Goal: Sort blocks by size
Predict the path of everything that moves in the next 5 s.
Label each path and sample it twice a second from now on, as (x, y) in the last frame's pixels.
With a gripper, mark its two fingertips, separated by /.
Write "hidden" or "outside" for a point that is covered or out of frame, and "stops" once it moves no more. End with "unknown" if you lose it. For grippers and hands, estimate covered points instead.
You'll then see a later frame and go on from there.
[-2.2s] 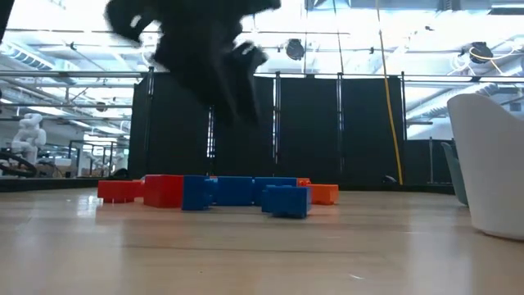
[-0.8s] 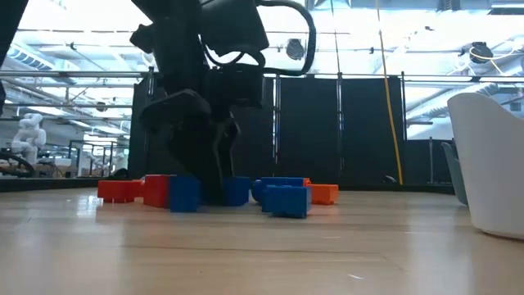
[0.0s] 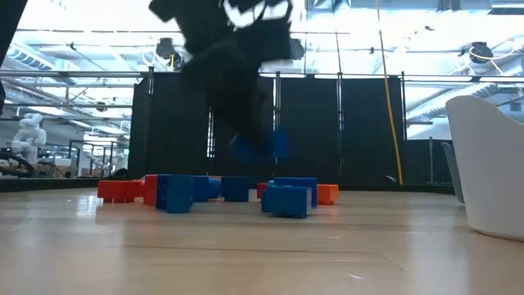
large blue block: (260, 145) (347, 112) (434, 79) hidden hidden hidden hidden hidden hidden hidden hidden
large blue block: (293, 193) (293, 193) (293, 193) (293, 193) (293, 193) (293, 193) (293, 193) (293, 193) (291, 192) (292, 183) (338, 137)
robot's left gripper: (273, 147)/(270, 148) (380, 65)/(389, 60) (451, 73)/(467, 68) (481, 60)/(500, 52) (480, 51)/(508, 34) (368, 113)/(371, 111) (278, 107)/(263, 108) (291, 115)/(271, 117) (303, 147)/(284, 151) (302, 197)/(282, 205) (294, 199)/(285, 203)

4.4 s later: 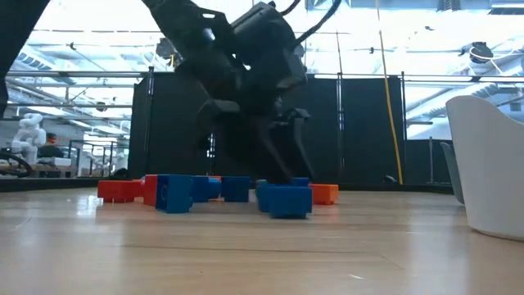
large blue block: (283, 192) (329, 146) (375, 100) (425, 66) (481, 80) (494, 98) hidden hidden hidden hidden hidden
robot's left gripper: (308, 186)/(288, 194) (291, 203)/(280, 207) (373, 104)/(375, 105) (452, 60)/(464, 57) (503, 61)/(522, 55) (500, 66)/outside (438, 103)/(441, 98) (326, 149)/(313, 149) (336, 159)/(328, 166) (333, 177)/(322, 185) (327, 198)/(316, 208)

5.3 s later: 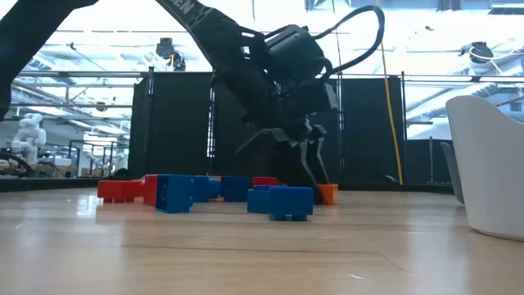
small orange block: (323, 194) (380, 111) (437, 28) (476, 18) (509, 26) hidden hidden hidden hidden hidden hidden
small orange block: hidden hidden (294, 188) (294, 188) (294, 188) (294, 188) (294, 188) (294, 188) (294, 188) hidden (270, 188)
robot's left gripper: (325, 200)/(317, 207) (350, 157)/(347, 160) (443, 33)/(445, 24) outside outside outside outside (319, 141)/(314, 143) (313, 158)/(315, 166) (305, 182)/(297, 195) (281, 159)/(281, 166)

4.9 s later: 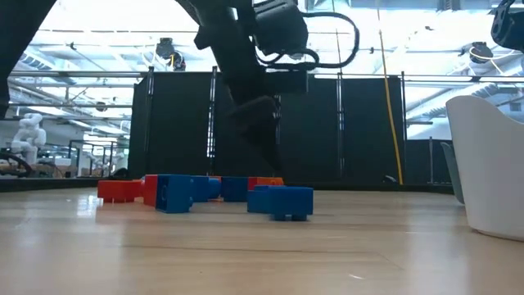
large blue block: (235, 189) (229, 189) (224, 188) (224, 188) (224, 188) (224, 188) (224, 188) (224, 188) (224, 188) (224, 188) (217, 189)
large blue block: (201, 188) (196, 188) (192, 188) (192, 188) (192, 188) (192, 188) (192, 188) (192, 188) (192, 188) (192, 188) (187, 188)
small orange block: (271, 188) (268, 188) (264, 188) (270, 178) (382, 37) (479, 17) hidden hidden hidden hidden hidden
robot's left gripper: (279, 162)/(279, 168) (269, 180)/(258, 189) (273, 184)/(262, 190) (271, 184)/(268, 186) (390, 28)/(393, 21) outside outside (334, 100)/(337, 99) (259, 153)/(259, 159) (261, 164)/(258, 168) (257, 191)/(253, 198)

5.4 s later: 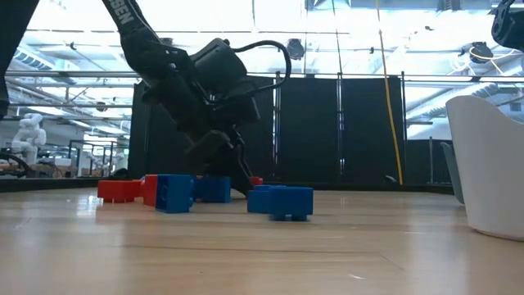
small red block: (253, 188) (304, 137) hidden hidden hidden hidden hidden hidden hidden hidden hidden
robot's left gripper: (255, 193)/(254, 196) (306, 142)/(307, 140) outside outside outside (316, 108)/(302, 111) (214, 117)/(214, 124) (168, 157)/(164, 164) (170, 167)/(167, 172) (163, 174)/(158, 178) (163, 194)/(159, 198)

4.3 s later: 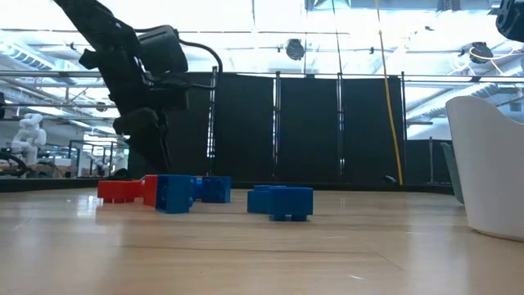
large blue block: hidden hidden hidden (210, 108) (307, 20) (443, 25) (492, 33) hidden hidden hidden hidden
robot's left gripper: (169, 170)/(165, 173) (164, 185)/(159, 190) (170, 184)/(169, 186) (221, 115)/(222, 112) (315, 32)/(319, 21) (453, 34)/(469, 21) (497, 54)/(519, 42) (492, 86)/outside (346, 105)/(348, 103) (235, 109)/(239, 110) (212, 153)/(216, 158)

